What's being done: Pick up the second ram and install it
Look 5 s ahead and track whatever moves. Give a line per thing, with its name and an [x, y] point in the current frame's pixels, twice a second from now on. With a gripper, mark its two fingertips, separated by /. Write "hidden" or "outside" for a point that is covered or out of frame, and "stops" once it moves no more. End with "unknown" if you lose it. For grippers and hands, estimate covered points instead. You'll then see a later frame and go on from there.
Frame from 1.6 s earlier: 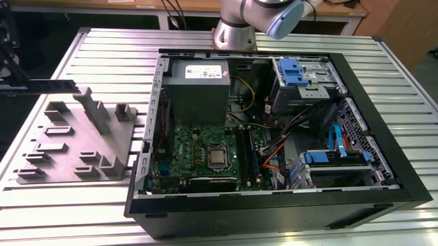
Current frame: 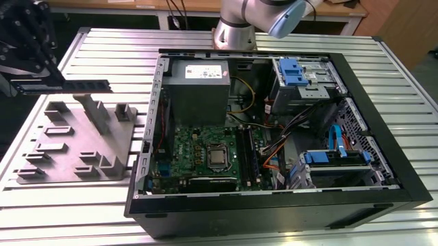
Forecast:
blue RAM stick: [62, 87] [74, 87] [87, 87] [100, 87] [113, 87] [127, 87] [142, 87] [157, 87] [172, 87] [186, 87] [200, 87]
gripper: [62, 89]/[61, 90] [73, 89]/[73, 90] [85, 89]/[84, 90] [96, 89]/[96, 90] [110, 89]/[109, 90] [125, 89]/[125, 89] [140, 89]/[139, 89] [154, 88]/[154, 89] [169, 88]/[169, 89] [183, 88]/[183, 89] [197, 88]/[197, 89]

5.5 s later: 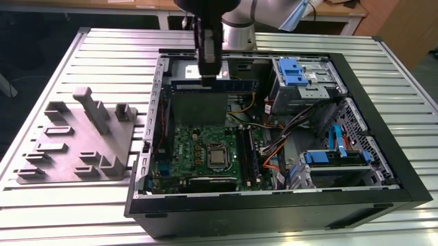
blue RAM stick: [214, 87] [220, 87] [220, 87] [220, 90] [220, 93] [220, 97] [220, 101] [220, 104] [220, 107] [220, 109] [220, 111]
gripper: [210, 88]/[210, 89] [216, 88]/[216, 89] [216, 88]/[216, 89] [216, 91]/[216, 92] [216, 94]/[216, 95] [216, 98]/[216, 99] [216, 102]/[216, 103] [216, 105]/[216, 106] [217, 108]/[217, 108] stops

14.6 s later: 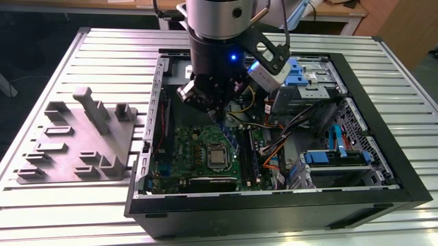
blue RAM stick: [220, 121] [220, 121] [219, 122] [219, 122] [220, 122] [220, 122] [221, 122] [222, 122] [227, 123] [231, 123] [236, 124]
gripper: [219, 121]/[218, 121] [219, 121]/[218, 121] [219, 121]/[218, 122] [218, 122]/[217, 122] [218, 122]/[217, 122] [218, 122]/[217, 122] [219, 122]/[218, 122] [222, 122]/[221, 123] [225, 123]/[225, 123] [230, 123]/[229, 123] [235, 123]/[234, 123]

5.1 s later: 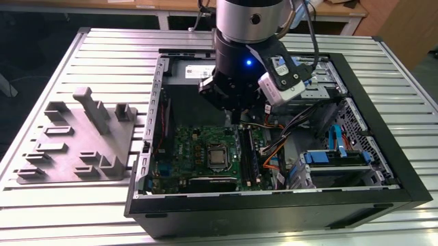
blue RAM stick: [237, 124] [242, 124] [245, 125] [246, 126] [247, 126] [247, 128] [246, 130] [247, 131] stops
gripper: [236, 123]/[235, 123] [241, 123]/[240, 123] [244, 124]/[243, 124] [246, 125]/[245, 125] [246, 125]/[245, 125] [245, 127]/[245, 127] [245, 129]/[244, 129] [245, 130]/[244, 130] stops

